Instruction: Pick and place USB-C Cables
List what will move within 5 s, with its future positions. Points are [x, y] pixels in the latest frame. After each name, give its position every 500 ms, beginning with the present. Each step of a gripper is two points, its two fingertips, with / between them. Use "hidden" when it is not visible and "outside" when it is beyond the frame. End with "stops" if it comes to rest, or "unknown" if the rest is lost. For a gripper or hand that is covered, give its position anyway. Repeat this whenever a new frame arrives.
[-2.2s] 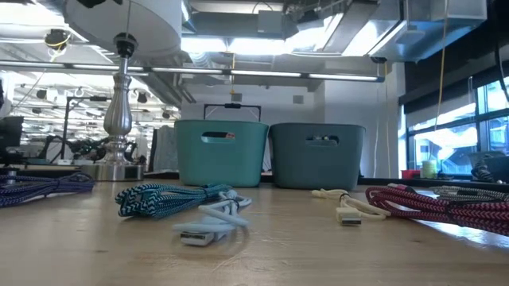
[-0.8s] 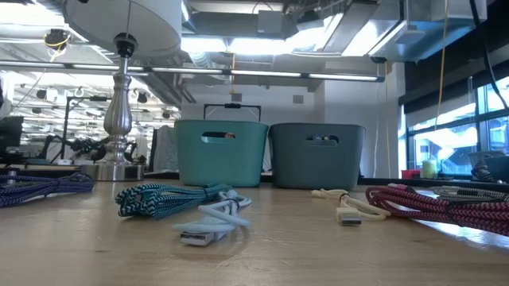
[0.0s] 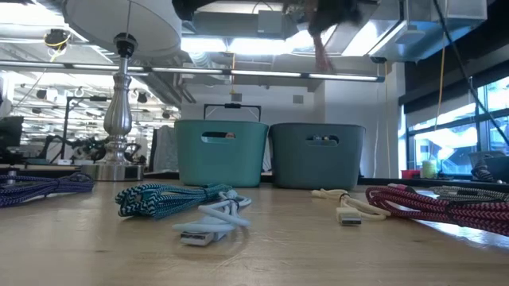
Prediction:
pink cable: [317, 32] [302, 111] hidden hidden hidden hidden hidden hidden hidden hidden hidden
red braided cable: [447, 209] [447, 209] [447, 209] [447, 209] [447, 209] [447, 209] [447, 209] [447, 209] [447, 209] [453, 209] [464, 208]
robot's left gripper: outside outside outside outside outside outside [236, 12]/outside [233, 6]/outside outside outside outside
robot's right gripper: [308, 34]/[309, 35] [294, 113]/[295, 114] [297, 161]/[298, 162] [296, 168]/[300, 169] [289, 156]/[299, 158] [316, 70]/[321, 77] outside [355, 108]/[368, 113] [310, 137]/[333, 144] [313, 191]/[340, 201] [331, 162]/[354, 167]

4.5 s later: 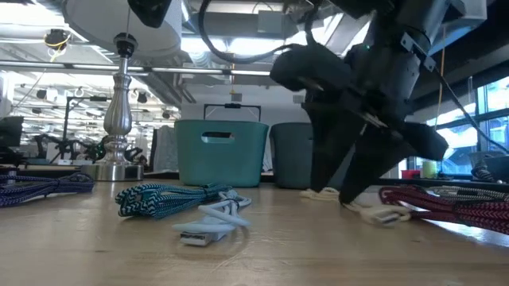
cream cable: [358, 206] [358, 204] [358, 203] [358, 202] [376, 98] [341, 77] hidden hidden hidden hidden hidden
red braided cable: [453, 209] [464, 208] [475, 207] [485, 206] stops
robot's left gripper: outside outside outside outside outside outside outside [184, 3]/outside [192, 12]/outside [188, 18]/outside [171, 50]/[159, 22]
robot's right gripper: [313, 191]/[340, 201] [331, 162]/[354, 167] [330, 204]/[354, 209] [340, 206]/[342, 206] [352, 101]/[352, 101] [325, 64]/[325, 64] [313, 97]/[313, 97] [318, 152]/[318, 152] [315, 162]/[318, 163] [301, 131]/[312, 135] [336, 11]/[339, 31]

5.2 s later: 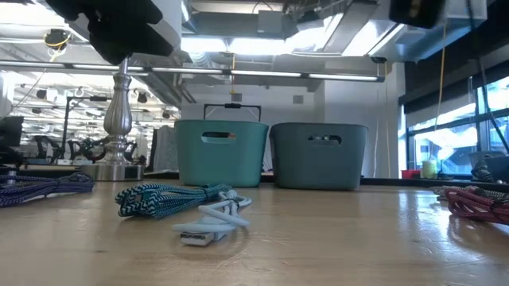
white cable: [215, 218] [215, 218] [215, 218] [215, 218] [213, 218] [205, 215] [193, 206] hidden hidden hidden hidden
robot's left gripper: [170, 50]/[157, 20] [164, 73]/[163, 35] [230, 152]/[246, 111] [213, 194]/[238, 172] [210, 200]/[236, 184] [224, 227]/[244, 216] [242, 213]/[242, 213] [309, 64]/[309, 64] outside outside outside

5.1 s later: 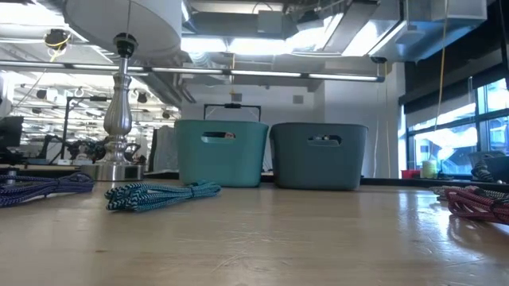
white cable: hidden hidden hidden hidden hidden [321, 84] [322, 135] hidden hidden hidden hidden
robot's right gripper: outside outside outside outside [339, 28]/[339, 28] [314, 92]/[315, 92] [310, 147]/[310, 147] [304, 157]/[304, 157] [298, 159]/[308, 162] [302, 94]/[311, 99] [442, 47]/[443, 66]

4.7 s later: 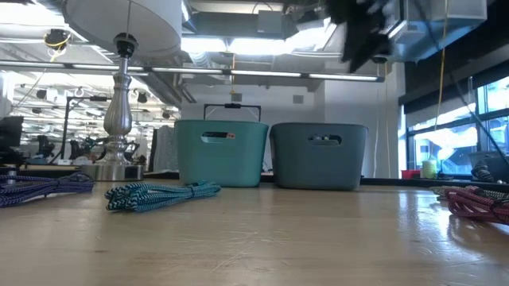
black and white braided cable: [476, 195] [476, 195] [476, 195] [476, 195] [472, 166] hidden hidden hidden hidden hidden hidden
robot's right gripper: [343, 61]/[349, 72] [502, 96]/[504, 108] [506, 175]/outside outside outside outside outside outside outside outside outside

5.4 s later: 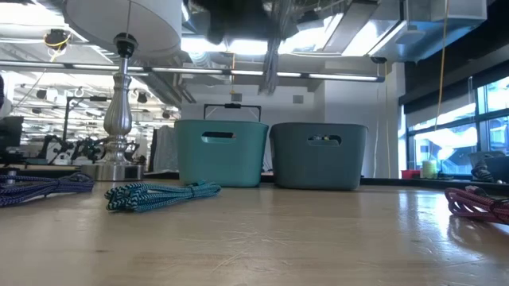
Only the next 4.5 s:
black and white braided cable: [274, 41] [253, 95] hidden hidden hidden hidden hidden hidden hidden hidden
robot's left gripper: [281, 39]/[282, 38] [256, 98]/[257, 98] [243, 120]/[245, 120] [226, 153]/[228, 153] [225, 169]/[229, 169] [228, 157]/[240, 156] [277, 64]/[286, 52] outside [40, 84]/[57, 71] [35, 122]/[54, 123]
robot's right gripper: outside outside/[408, 5] outside/[407, 12] outside/[406, 10] outside/[407, 10] outside/[410, 11] outside/[408, 8] outside/[417, 6] outside outside

